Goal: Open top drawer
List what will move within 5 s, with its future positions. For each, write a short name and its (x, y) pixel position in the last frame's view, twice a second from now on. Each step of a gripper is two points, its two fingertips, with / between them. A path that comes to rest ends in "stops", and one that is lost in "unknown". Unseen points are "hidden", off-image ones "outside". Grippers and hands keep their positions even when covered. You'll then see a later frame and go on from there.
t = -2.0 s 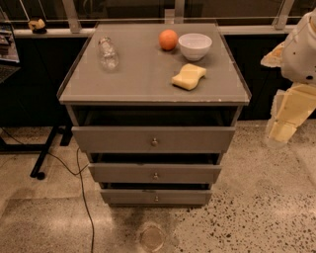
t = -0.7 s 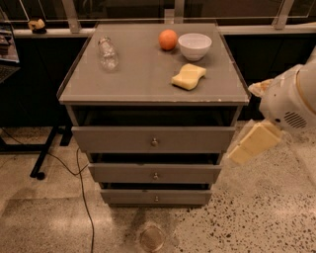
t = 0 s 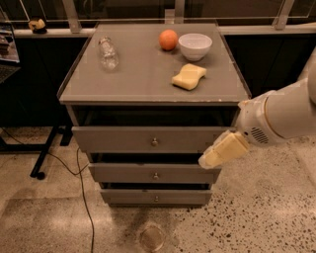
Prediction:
robot gripper: (203, 166)/(200, 161) (193, 163)/(191, 158) (191, 164)/(188, 158) (190, 169)/(188, 164) (184, 170)/(182, 165) (176, 165)/(175, 161) (171, 160)/(169, 156) (174, 152)/(173, 149) (181, 147)/(180, 144) (187, 142)/(186, 140) (188, 142)/(187, 139)

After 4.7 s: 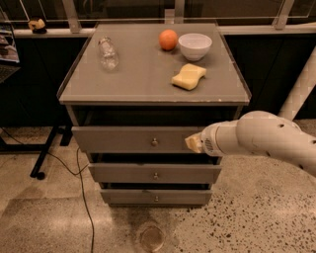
robot gripper: (187, 142)/(186, 140) (188, 142)/(187, 139) (190, 134)/(189, 132) (189, 124)/(188, 122) (187, 120)/(186, 118) (186, 120)/(185, 117) (188, 121)/(187, 119) (189, 123)/(188, 120) (191, 124)/(190, 122) (193, 125)/(192, 123) (196, 127)/(195, 124)

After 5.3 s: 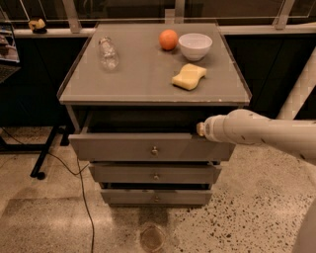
grey wooden drawer: (154, 135) (154, 136) (154, 136) (154, 137) (153, 138) (154, 139) (154, 141) (154, 142) (153, 144) (153, 147) (153, 150)
robot gripper: (198, 128)/(197, 126) (197, 129)/(196, 127) (196, 130)/(195, 128) (196, 131)/(195, 129) (196, 133)/(195, 130) (197, 135)/(196, 132) (199, 137)/(198, 134) (197, 140)/(196, 137) (199, 144)/(198, 142) (202, 150)/(201, 147) (205, 155)/(204, 153)

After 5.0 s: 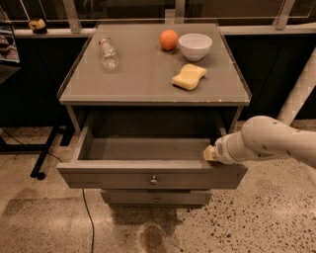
grey wooden drawer: (153, 150) (153, 153) (153, 155) (153, 157) stops
robot gripper: (205, 155)/(204, 153) (206, 158)/(205, 155) (207, 161)/(206, 158) (209, 166)/(208, 163) (209, 167)/(208, 165) (213, 170)/(212, 168) (213, 171)/(212, 168) (219, 161)/(218, 158) (220, 157)/(219, 154) (218, 157)/(217, 154) (208, 158)/(210, 153)

